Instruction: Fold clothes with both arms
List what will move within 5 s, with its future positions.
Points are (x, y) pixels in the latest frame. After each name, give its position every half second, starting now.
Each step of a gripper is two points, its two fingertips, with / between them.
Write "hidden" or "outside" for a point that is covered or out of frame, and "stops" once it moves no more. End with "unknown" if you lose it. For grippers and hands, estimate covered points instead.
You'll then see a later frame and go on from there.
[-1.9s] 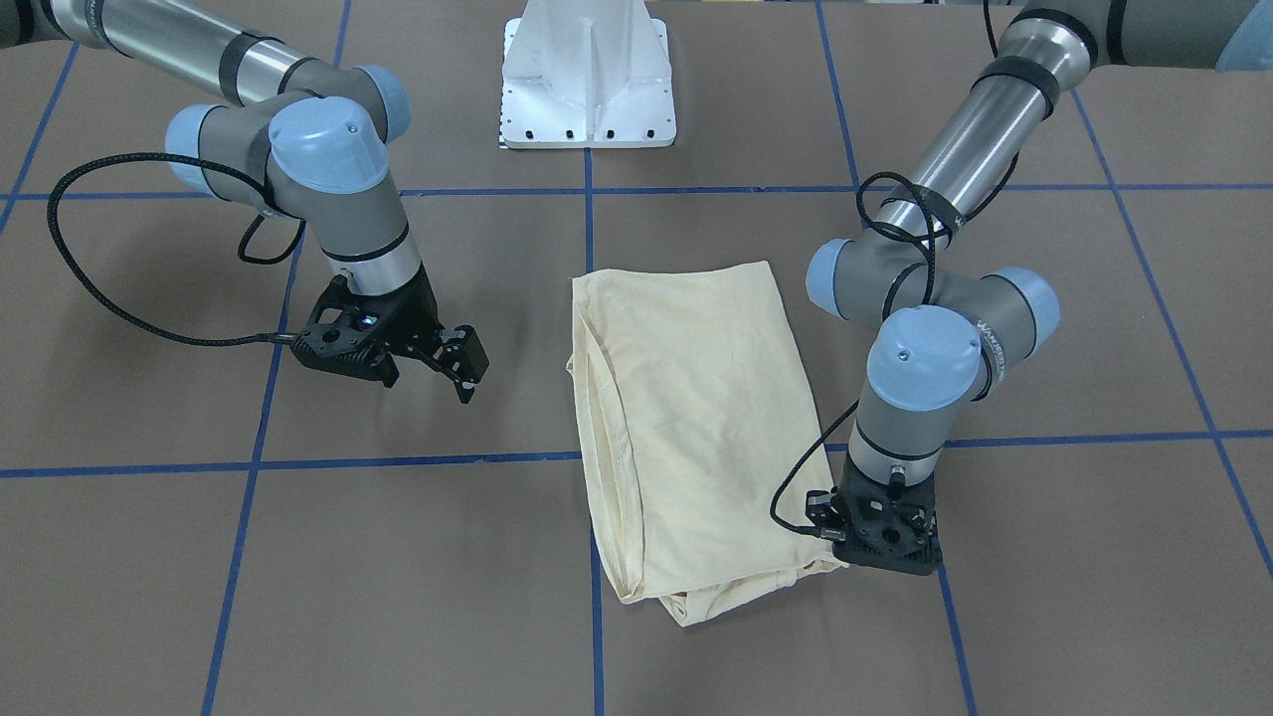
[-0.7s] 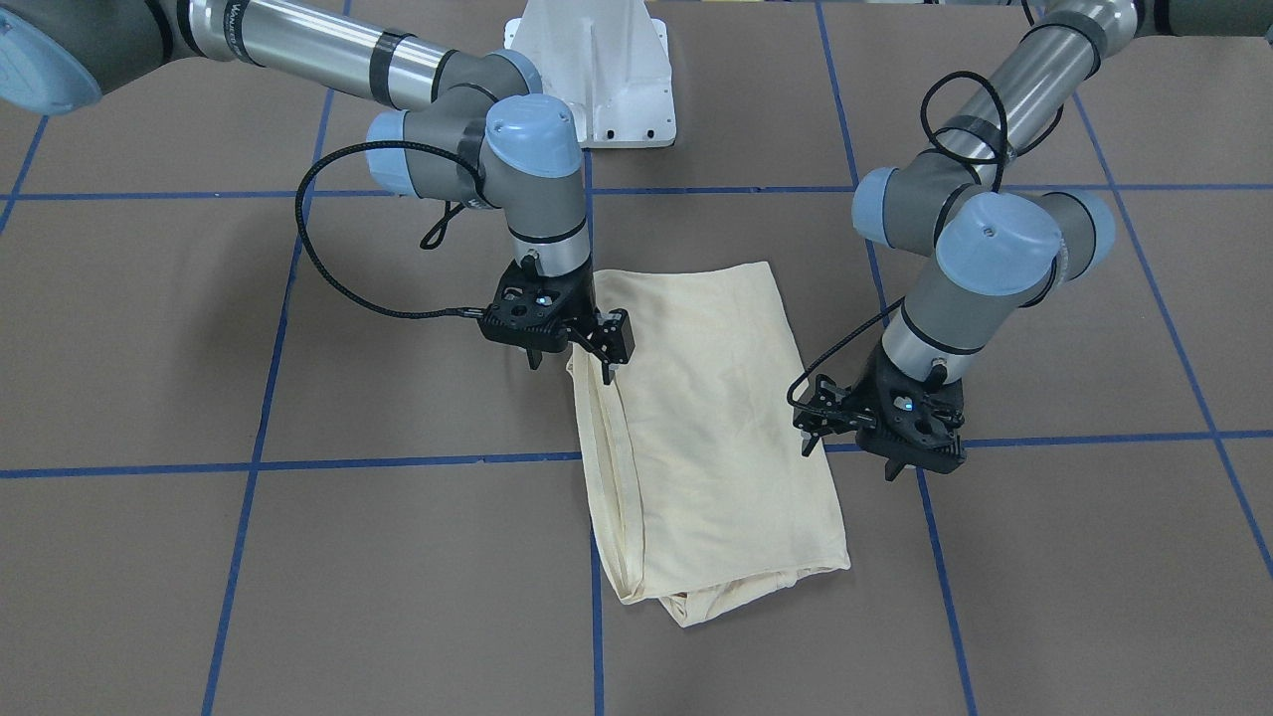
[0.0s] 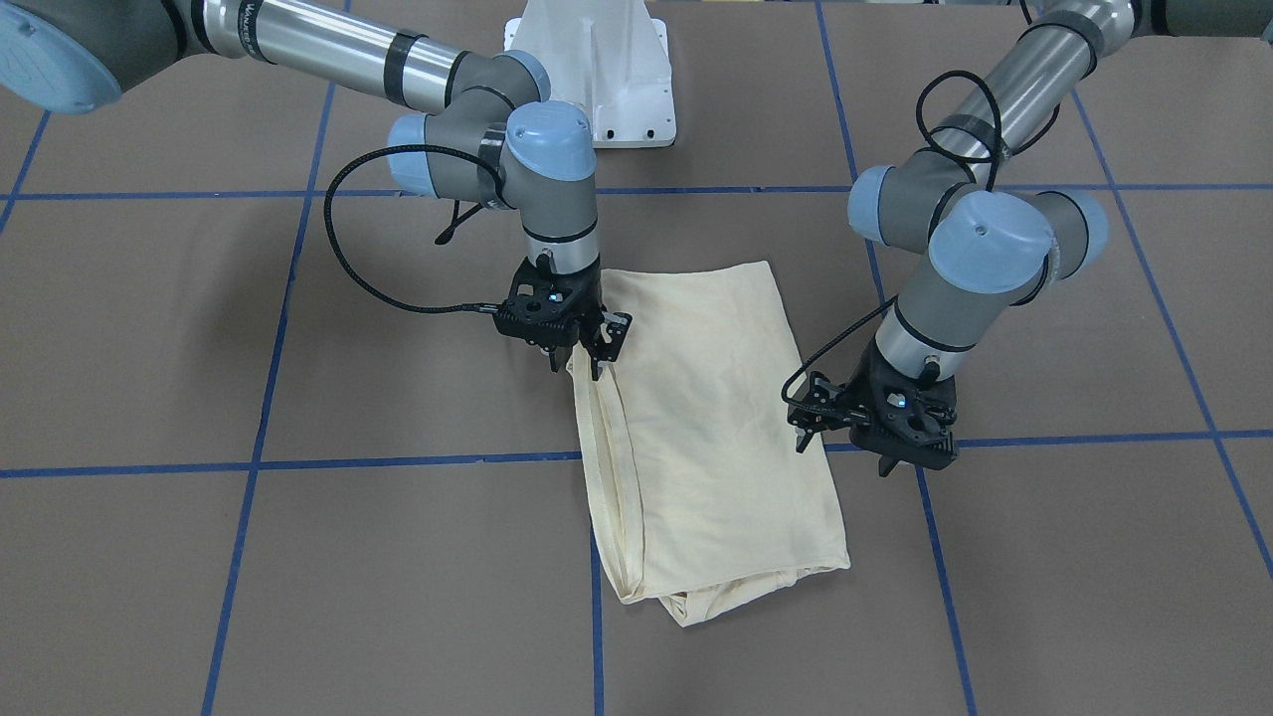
cream cloth garment: (702, 438) (702, 438) (702, 438) (702, 438) (702, 438) (702, 438) (702, 438) (696, 434) (669, 418) (642, 403) (631, 396)
robot's right gripper: (595, 377)/(558, 369) (587, 368)/(569, 364) (587, 366)/(568, 362) (583, 364)/(565, 360) (578, 362)/(559, 358) (579, 364)/(561, 360) (577, 366)/(563, 363) (573, 362)/(572, 362) (523, 327)/(522, 326) (514, 304)/(502, 302) (569, 308)/(509, 304)

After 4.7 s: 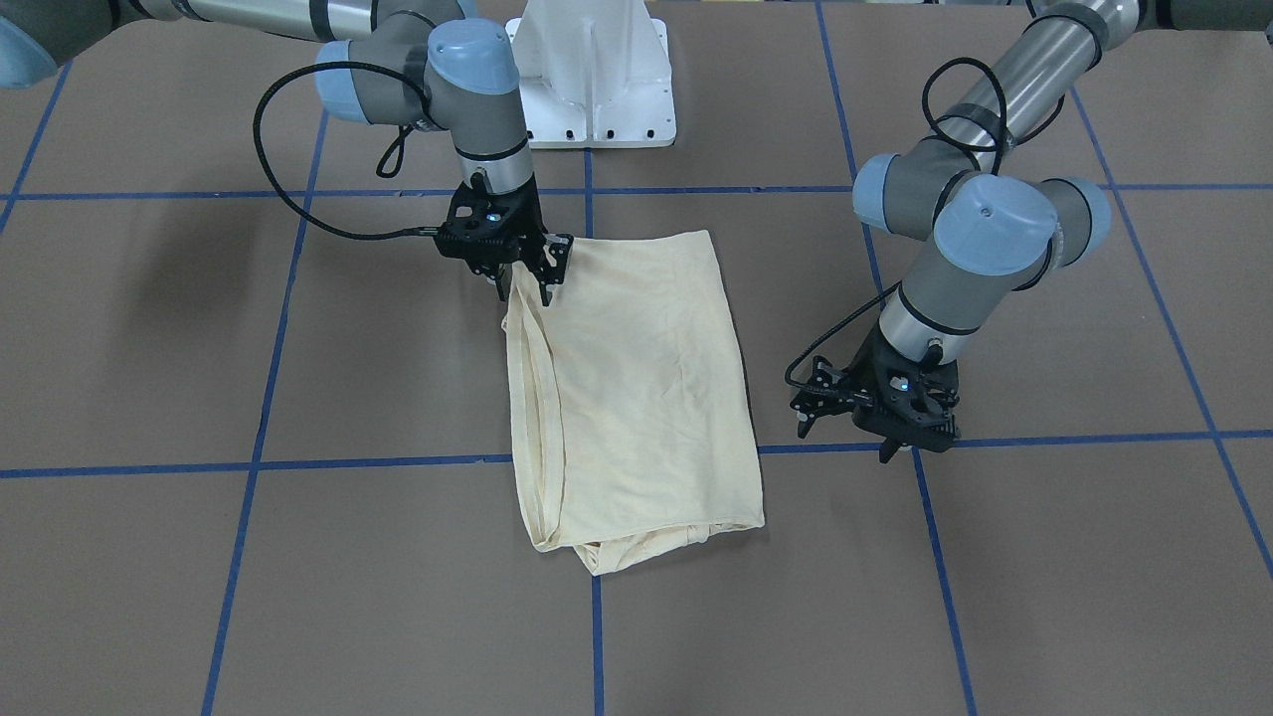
robot's left gripper: (880, 458)/(805, 435) (879, 450)/(806, 426) (878, 449)/(805, 425) (877, 448)/(804, 425) (876, 449)/(804, 425) (876, 449)/(804, 425) (876, 448)/(803, 425) (861, 429)/(789, 406) (769, 292)/(706, 274) (726, 245)/(671, 235) (705, 242)/(670, 237)
robot's right gripper: (540, 303)/(508, 299) (568, 310)/(508, 315) (544, 319)/(509, 328) (538, 319)/(521, 324) (536, 318)/(522, 323) (519, 315)/(518, 316) (480, 308)/(473, 309) (515, 301)/(452, 308) (512, 285)/(444, 291) stops

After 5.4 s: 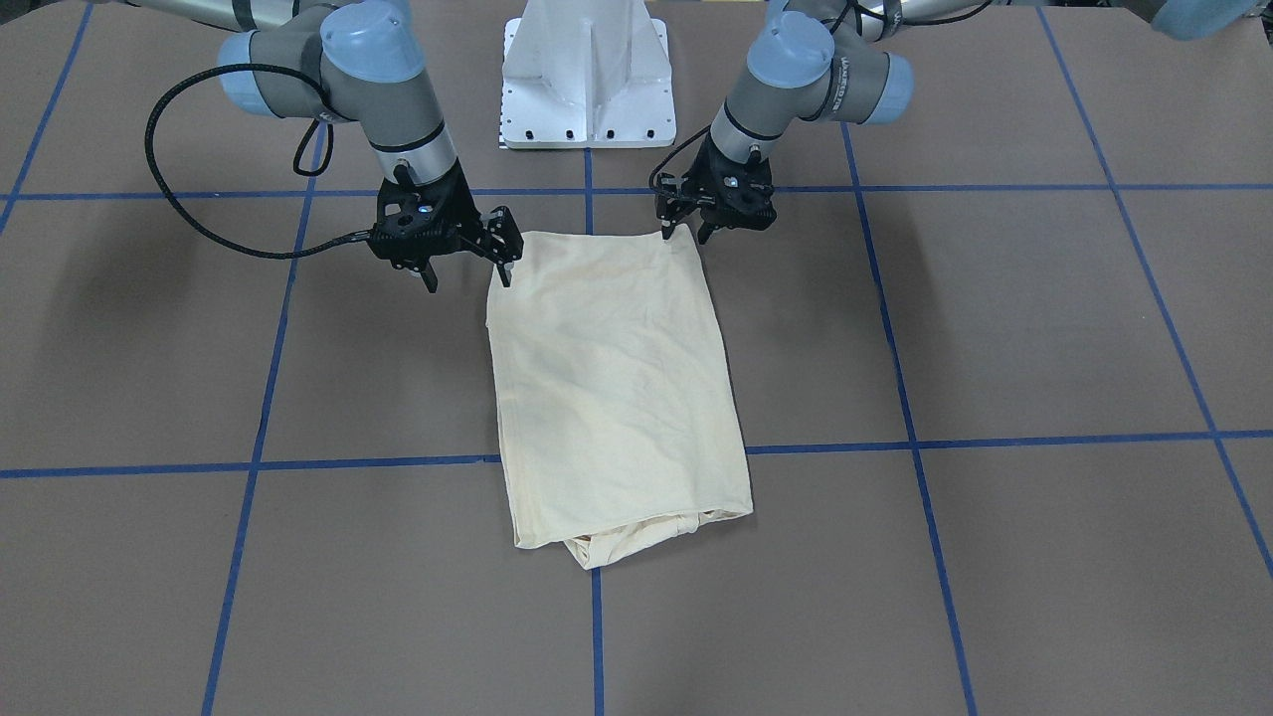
robot's left gripper: (701, 242)/(667, 237) (681, 242)/(672, 241) stops
robot's right gripper: (505, 284)/(437, 289) (505, 285)/(438, 289) (515, 276)/(455, 267) (534, 251)/(490, 225) (545, 248)/(513, 224) (542, 255)/(513, 232) (555, 264)/(531, 244) (556, 267)/(533, 247) (554, 266)/(533, 248) (553, 257)/(542, 248) (547, 254)/(545, 252)

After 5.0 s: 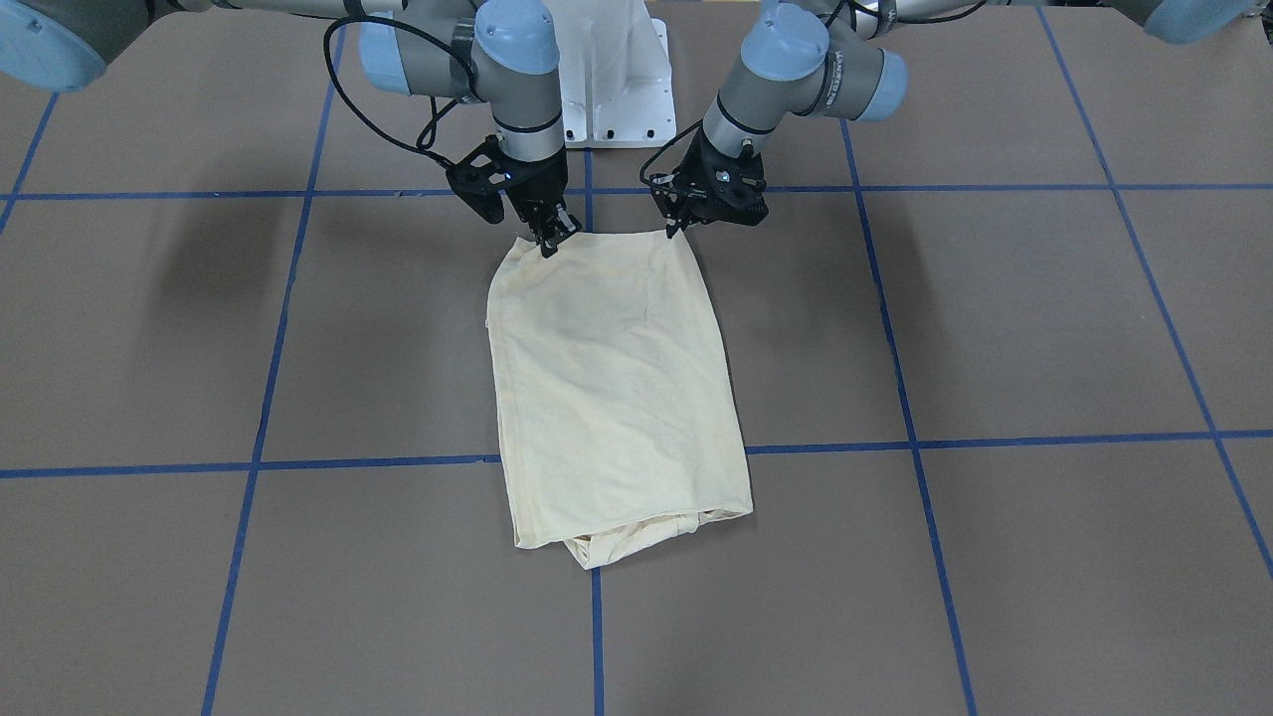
cream cloth garment: (615, 390) (604, 339) (594, 288) (588, 261) (592, 291) (597, 320) (599, 332) stops
robot's left gripper: (674, 238)/(672, 237) (666, 221)/(664, 220) (654, 131)/(652, 131) (664, 151)/(662, 151) (678, 257)/(676, 257) (693, 331)/(691, 331) (709, 371)/(698, 370) (793, 384)/(725, 368) (968, 361)/(886, 331) outside/(1178, 282) outside
robot's right gripper: (547, 254)/(545, 252) (546, 234)/(544, 232) (527, 123)/(524, 121) (532, 172)/(530, 170) (553, 282)/(550, 280) (558, 336)/(555, 334) (545, 362)/(531, 355) (504, 382)/(441, 351) (316, 342)/(235, 321) (27, 279)/outside outside

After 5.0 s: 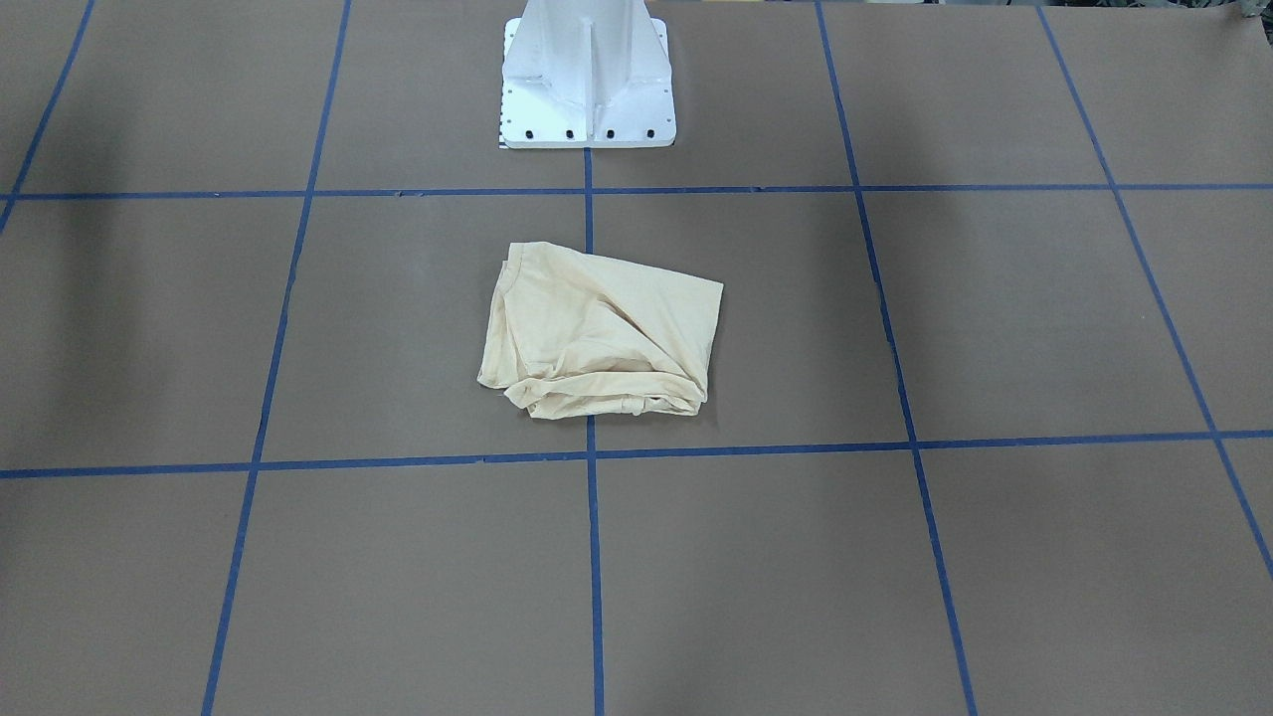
robot's left gripper: outside outside outside outside/(1268, 167) outside/(1268, 159) stops

